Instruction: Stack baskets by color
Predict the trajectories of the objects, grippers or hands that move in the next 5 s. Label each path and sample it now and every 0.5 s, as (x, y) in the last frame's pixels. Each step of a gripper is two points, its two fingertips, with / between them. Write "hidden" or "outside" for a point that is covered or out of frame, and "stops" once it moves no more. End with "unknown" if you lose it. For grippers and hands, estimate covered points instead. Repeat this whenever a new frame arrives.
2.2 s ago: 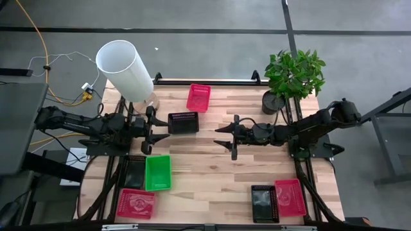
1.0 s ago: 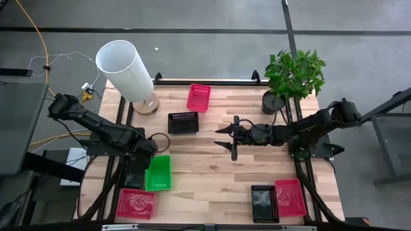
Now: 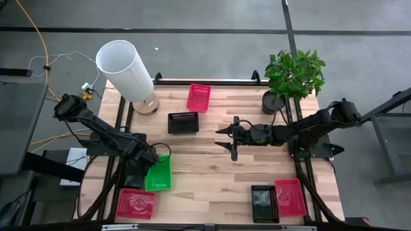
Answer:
black plastic basket: (134, 172) (134, 167) (150, 149) (176, 125) (180, 122) (181, 123) stops
robot's left gripper: (139, 156)/(138, 158) (132, 152)/(132, 152) (149, 136)/(149, 136) (162, 108)/(162, 108) (162, 112)/(162, 112) (165, 119)/(165, 119) (166, 125)/(166, 125) (166, 124)/(166, 124) (165, 125)/(168, 125) (176, 115)/(179, 119) (177, 118)/(178, 126)

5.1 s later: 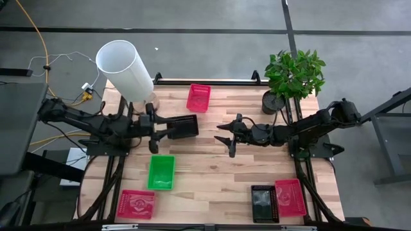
black plastic basket: (265, 204) (265, 204) (265, 204) (265, 204) (265, 204) (265, 204) (265, 204) (265, 204) (265, 204) (261, 202) (245, 189)
robot's left gripper: (175, 121)/(176, 128) (164, 120)/(165, 127) stops
robot's right gripper: (214, 136)/(216, 127) (214, 136)/(216, 127) (214, 137)/(216, 128) (214, 137)/(216, 129) (214, 138)/(216, 129) (214, 149)/(214, 140) (248, 183)/(249, 174) (261, 189)/(263, 181) (262, 191)/(264, 183) (262, 188)/(263, 184) (243, 178)/(243, 178)

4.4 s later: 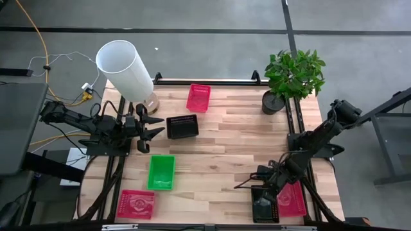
black plastic basket: (265, 204) (248, 192) (232, 179) (205, 138) (182, 127) stops
robot's right gripper: (262, 189)/(263, 183) (248, 181)/(248, 181) (235, 164)/(235, 164) (216, 134)/(216, 134) (194, 122)/(194, 122) (195, 121)/(195, 121) (195, 122)/(196, 122) (194, 123)/(199, 120) (225, 136)/(229, 129) (229, 146)/(230, 138) (229, 144)/(230, 136)

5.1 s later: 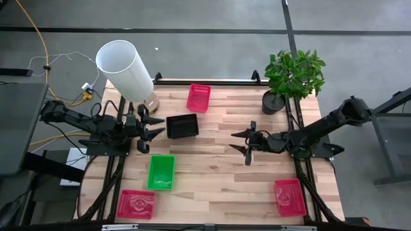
pink plastic basket: (136, 204) (136, 204) (136, 204) (137, 204) (137, 203) (176, 166) (206, 130) (202, 105) (202, 93) (201, 96) (200, 98)
robot's left gripper: (166, 122)/(166, 128) (164, 166)/(162, 173) (140, 183)/(139, 190) (133, 187)/(132, 193) (131, 190)/(131, 190) (165, 147)/(165, 147) (197, 124)/(197, 124) (190, 95)/(190, 95) (190, 97)/(190, 97) (189, 99)/(190, 99) (192, 92)/(197, 93)

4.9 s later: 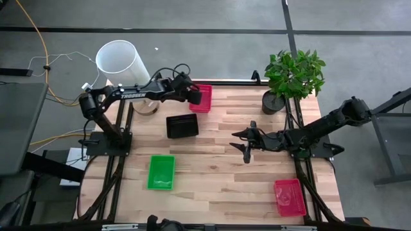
pink plastic basket: (290, 198) (290, 198) (290, 198) (290, 198) (290, 198) (290, 198) (278, 195) (239, 180) (219, 167) (212, 152) (204, 113)
robot's left gripper: (190, 95)/(194, 96) (200, 96)/(203, 102) (182, 129)/(182, 137) (179, 132)/(178, 140) (179, 132)/(179, 141) (179, 133)/(179, 141) (179, 129)/(180, 137) (180, 131)/(180, 139) (180, 136)/(179, 144) (180, 136)/(179, 144) (177, 144)/(175, 152)
robot's right gripper: (229, 143)/(231, 135) (229, 143)/(231, 135) (228, 145)/(229, 137) (227, 146)/(229, 138) (261, 173)/(262, 164) (284, 186)/(286, 178) (280, 182)/(281, 179) (234, 169)/(234, 169) (217, 147)/(217, 147) (217, 143)/(217, 143) (204, 93)/(204, 93)

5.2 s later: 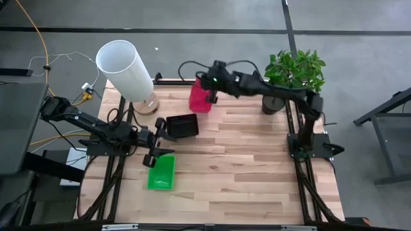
robot's left gripper: (178, 142)/(176, 150) (180, 139)/(178, 148) (180, 138)/(179, 146) (180, 138)/(179, 146) (180, 136)/(179, 145) (180, 135)/(179, 144) (180, 135)/(179, 144) (180, 136)/(180, 144) (180, 135)/(180, 143) stops
robot's right gripper: (205, 80)/(205, 80) (201, 79)/(201, 79) (202, 81)/(202, 81) (203, 83)/(203, 80) (205, 84)/(203, 77) (196, 85)/(196, 84) (191, 81)/(191, 81) (198, 78)/(198, 78) (197, 81)/(197, 81) (185, 104)/(185, 104) (201, 129)/(201, 129)

